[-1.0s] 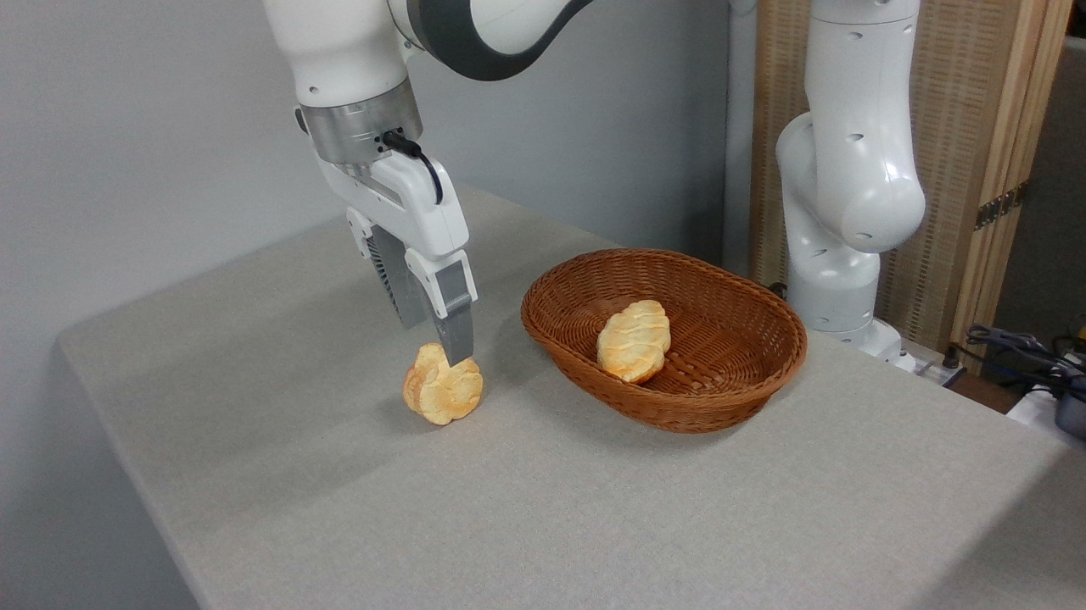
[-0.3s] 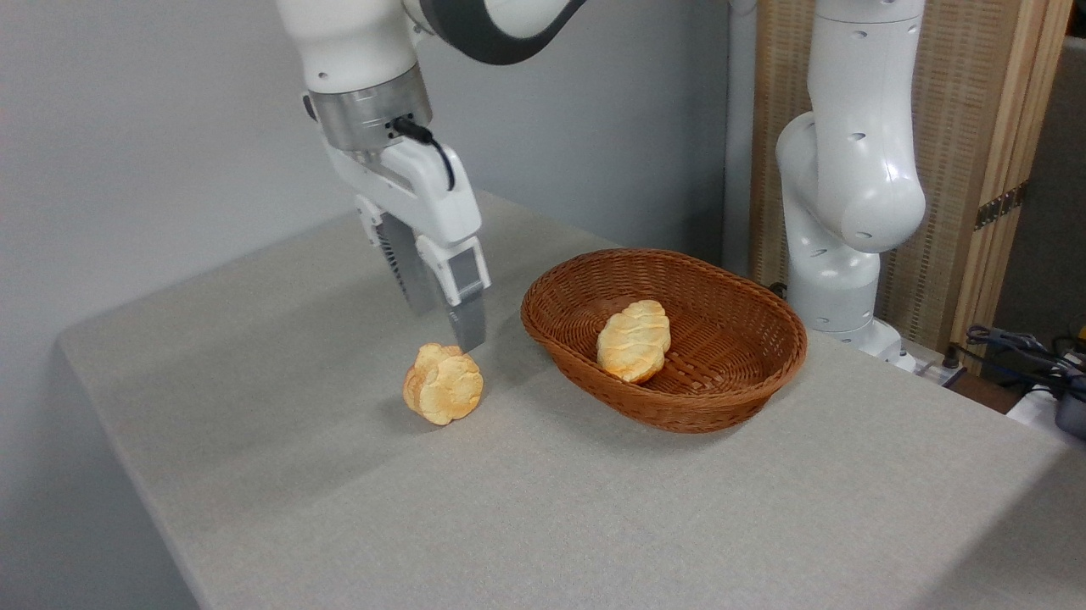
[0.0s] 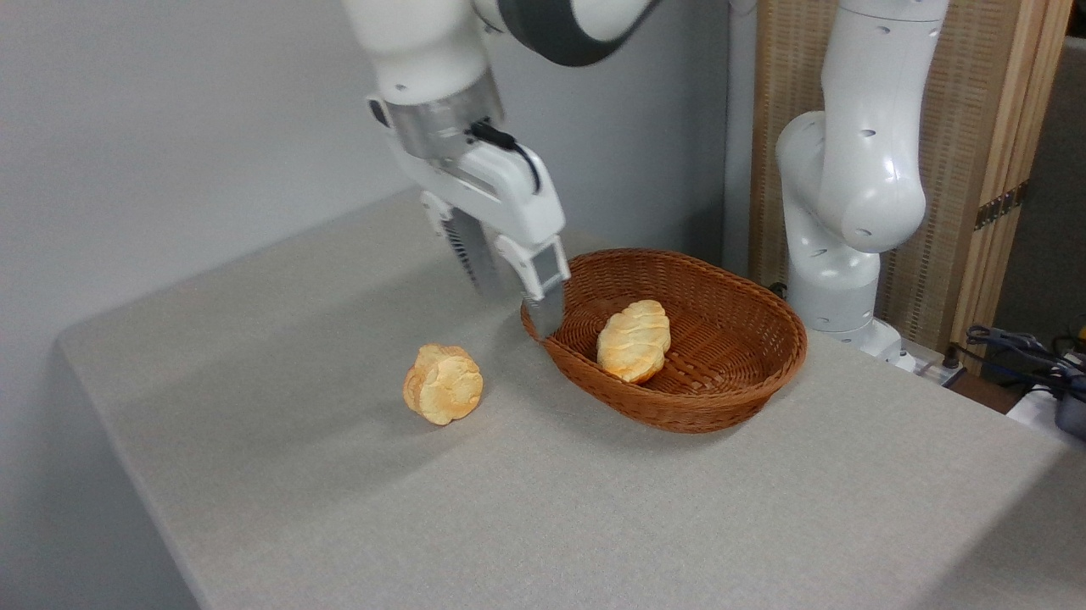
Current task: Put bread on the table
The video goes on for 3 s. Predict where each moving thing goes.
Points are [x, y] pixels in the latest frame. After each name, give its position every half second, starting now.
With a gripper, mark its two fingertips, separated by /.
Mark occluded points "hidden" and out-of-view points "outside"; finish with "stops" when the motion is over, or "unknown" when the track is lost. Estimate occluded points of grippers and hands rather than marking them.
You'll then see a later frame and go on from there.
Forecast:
oblong ridged bread: [633, 341] [633, 341] [630, 342] [628, 341] [635, 337] [597, 303] [499, 356]
robot gripper: [548, 332]/[492, 298] [626, 344]/[579, 318] [655, 371]/[613, 344] [650, 374]/[611, 347] [643, 352]/[619, 334] [607, 315]/[583, 297] [507, 371]/[484, 347]

